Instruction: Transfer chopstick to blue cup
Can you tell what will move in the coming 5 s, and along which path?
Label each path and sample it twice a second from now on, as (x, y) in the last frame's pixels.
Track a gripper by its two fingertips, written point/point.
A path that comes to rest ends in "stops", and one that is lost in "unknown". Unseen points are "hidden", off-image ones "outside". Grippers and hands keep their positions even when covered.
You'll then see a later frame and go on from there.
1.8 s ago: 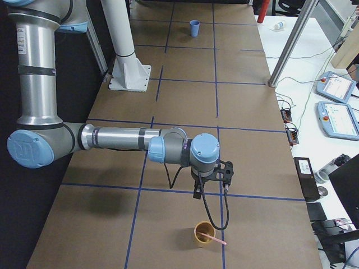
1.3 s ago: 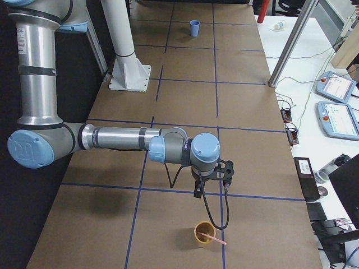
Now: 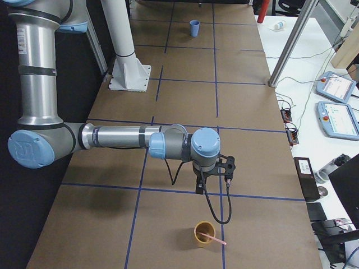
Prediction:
blue cup: (194, 29) (194, 29) (194, 29) (195, 28) (196, 28) (197, 39) (197, 53) (197, 64) (196, 69) (196, 73) (196, 73)
robot's left gripper: (200, 4)/(200, 8) (198, 16)/(198, 20) (196, 20)/(196, 24) (196, 23)/(196, 26) (196, 25)/(196, 25) (201, 22)/(201, 22) (199, 43)/(199, 44) (196, 62)/(196, 62) (196, 67)/(196, 68) (196, 65)/(197, 68) (203, 49)/(205, 54)
robot's right gripper: (204, 169)/(201, 189) (205, 168)/(201, 188) (204, 168)/(201, 188) (204, 168)/(201, 188) (204, 168)/(201, 188) (205, 167)/(202, 188) (205, 167)/(202, 187) (207, 162)/(205, 182) (208, 161)/(205, 181) (207, 163)/(205, 183) (203, 174)/(200, 194)

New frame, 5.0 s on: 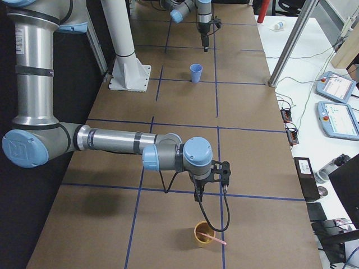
pink chopstick: (212, 238) (212, 238) (212, 238) (212, 238) (212, 238) (213, 234) (215, 226) (217, 217) (222, 158) (224, 103) (221, 65)
robot's left gripper: (203, 48)/(205, 53) (211, 26)/(212, 32) (214, 19)/(214, 25) (214, 19)/(214, 24) (214, 19)/(214, 24) (214, 19)/(214, 24) (213, 18)/(214, 24) (212, 17)/(212, 23) (210, 16)/(211, 22) (212, 12)/(211, 17) (216, 1)/(213, 7)
robot's right gripper: (202, 175)/(200, 196) (201, 196)/(198, 218) (212, 214)/(208, 238) (223, 222)/(218, 246) (225, 225)/(220, 248) (225, 229)/(220, 247) (230, 233)/(229, 235) (237, 215)/(236, 217) (233, 158)/(232, 161) (243, 94)/(243, 96) (237, 54)/(237, 56)

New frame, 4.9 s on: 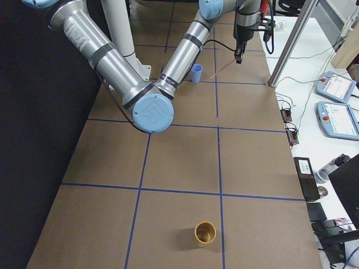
pink chopstick: (223, 68) (215, 54) (210, 54) (206, 56) (203, 58) (202, 62) (202, 65) stops
robot's left gripper: (215, 3)/(213, 10) outside/(214, 2) outside/(213, 2) outside/(213, 2) outside/(213, 2) outside/(213, 2) outside/(213, 2) outside/(212, 0) outside outside/(202, 0) outside/(200, 2)
robot's right gripper: (239, 62)/(239, 63) (228, 44)/(227, 45) (219, 42)/(219, 43) (217, 44)/(216, 45) (212, 50)/(212, 51) (209, 51)/(208, 55) (211, 50)/(209, 59) (215, 73)/(216, 85) (212, 122)/(216, 138) (204, 167)/(207, 186) (200, 174)/(201, 194)

